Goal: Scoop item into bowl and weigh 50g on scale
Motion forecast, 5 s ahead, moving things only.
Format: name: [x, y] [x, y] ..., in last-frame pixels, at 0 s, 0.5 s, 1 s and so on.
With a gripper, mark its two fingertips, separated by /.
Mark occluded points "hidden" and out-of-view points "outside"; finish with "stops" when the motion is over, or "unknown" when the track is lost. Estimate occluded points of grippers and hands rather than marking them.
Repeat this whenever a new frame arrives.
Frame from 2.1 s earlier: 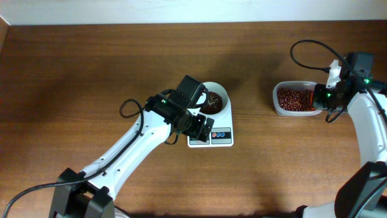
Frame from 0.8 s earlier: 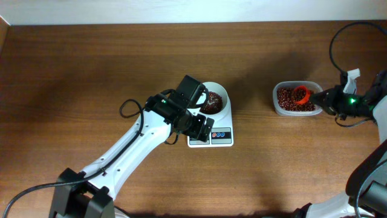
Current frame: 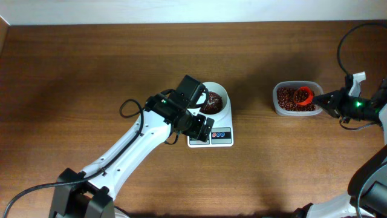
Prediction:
red measuring scoop: [313, 97] [313, 96] [312, 96] [301, 89] [270, 85] [238, 83] [230, 82] [228, 82] [227, 82] [226, 83] [224, 84]
robot's right gripper: [314, 100]/[314, 100] [313, 97]/[313, 97] [315, 98]/[315, 98] [319, 91]/[319, 91] [271, 87]/[271, 87] [235, 80]/[235, 80] [229, 84]/[229, 84] [226, 85]/[227, 85] [226, 85]/[227, 85] [226, 82]/[226, 82] [227, 86]/[227, 86]

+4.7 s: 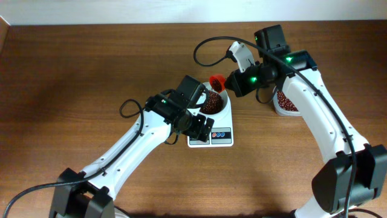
red measuring scoop: [225, 83] [224, 85] [223, 87] [222, 87] [222, 88] [232, 86] [259, 80] [287, 80] [310, 97] [274, 93] [254, 93]
robot's right gripper: [226, 85]/[227, 85] [225, 87]/[226, 87] [226, 89]/[226, 88] [224, 89]/[224, 89] [223, 92]/[223, 92] [223, 90]/[223, 89] [226, 86]/[226, 86] [308, 84]/[308, 84] [315, 91]/[316, 91] [265, 92]/[265, 92] [223, 89]/[223, 89]

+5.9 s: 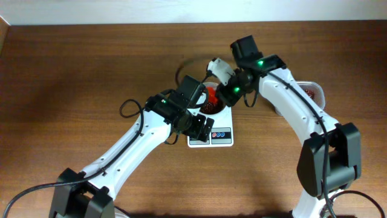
red measuring scoop: [216, 94] [217, 99] [220, 91] [222, 88] [223, 87] [225, 87] [226, 85] [225, 84] [243, 81] [298, 90] [275, 93]
robot's right gripper: [218, 96]/[218, 96] [216, 107]/[216, 107] [222, 92]/[222, 92] [231, 89]/[231, 89] [224, 90]/[224, 90] [225, 89]/[225, 89] [229, 84]/[229, 84] [227, 84]/[227, 84] [235, 87]/[235, 87] [312, 88]/[312, 88] [265, 85]/[265, 85]

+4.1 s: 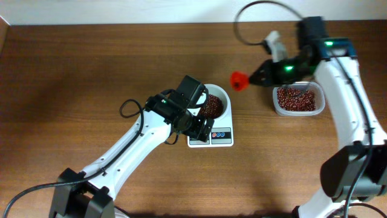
red measuring scoop: [248, 81] [311, 93] [266, 93] [222, 94] [217, 99] [216, 100] [216, 94] stops
robot's right gripper: [251, 80]/[251, 80] [310, 87]/[310, 87] [249, 85]/[249, 85] [219, 94]/[220, 94] [218, 102]/[218, 102] [211, 104]/[211, 104] [217, 96]/[217, 96] [219, 97]/[220, 97] [209, 103]/[209, 103] [218, 94]/[218, 94] [213, 101]/[213, 101]

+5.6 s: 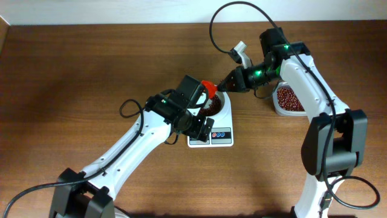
red measuring scoop: [218, 88] [225, 85] [264, 71] [301, 86] [305, 94] [304, 95] [300, 92] [297, 89] [307, 97] [314, 104] [314, 104]
robot's right gripper: [219, 88]/[219, 88] [219, 88]/[219, 88] [272, 72]/[272, 72] [305, 87]/[305, 87] [311, 98]/[311, 98] [302, 93]/[302, 93] [295, 89]/[318, 91] [295, 89]/[326, 92] [315, 94]/[346, 104] [311, 83]/[341, 95] [311, 83]/[341, 95]

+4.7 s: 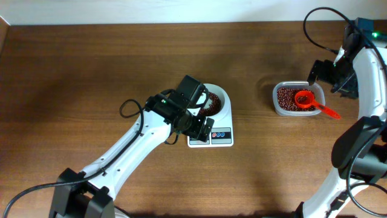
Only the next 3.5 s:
robot's left gripper: [181, 121]/[208, 131] [156, 82]/[191, 91] [83, 126]/[123, 127] [104, 127]/[136, 126] [109, 134]/[139, 132] stops
robot's right gripper: [311, 83]/[341, 95] [311, 83]/[340, 95] [311, 83]/[340, 94] [311, 83]/[340, 94] [311, 83]/[340, 94] [353, 64]/outside [342, 169]/[385, 187] [319, 120]/[358, 127]

